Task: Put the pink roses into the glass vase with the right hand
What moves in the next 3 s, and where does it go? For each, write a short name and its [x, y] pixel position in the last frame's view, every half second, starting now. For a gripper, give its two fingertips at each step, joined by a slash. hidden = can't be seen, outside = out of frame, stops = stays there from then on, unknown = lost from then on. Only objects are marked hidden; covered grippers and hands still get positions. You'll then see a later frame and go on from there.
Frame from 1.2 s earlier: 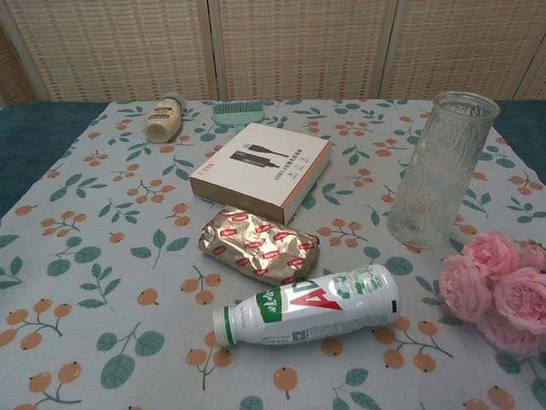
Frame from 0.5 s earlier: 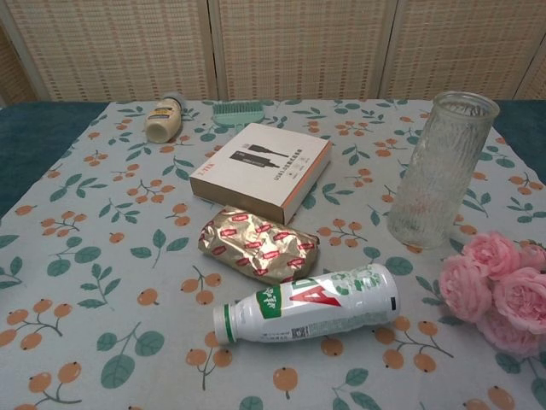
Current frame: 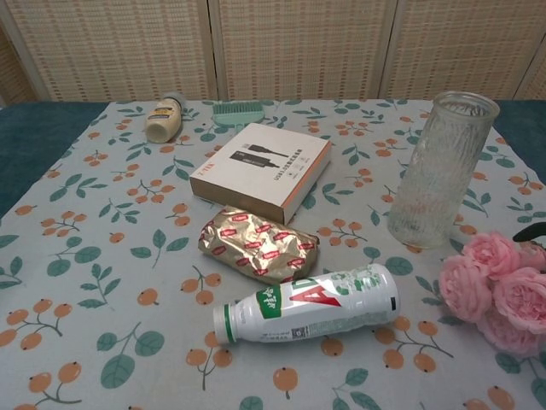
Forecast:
pink rose bouquet: [500, 292] [513, 305] [517, 232] hidden [523, 37] [517, 33] [512, 51]
right gripper: [513, 239]/[543, 299] [524, 265]/[539, 296] outside outside outside outside [507, 41]/[515, 50]

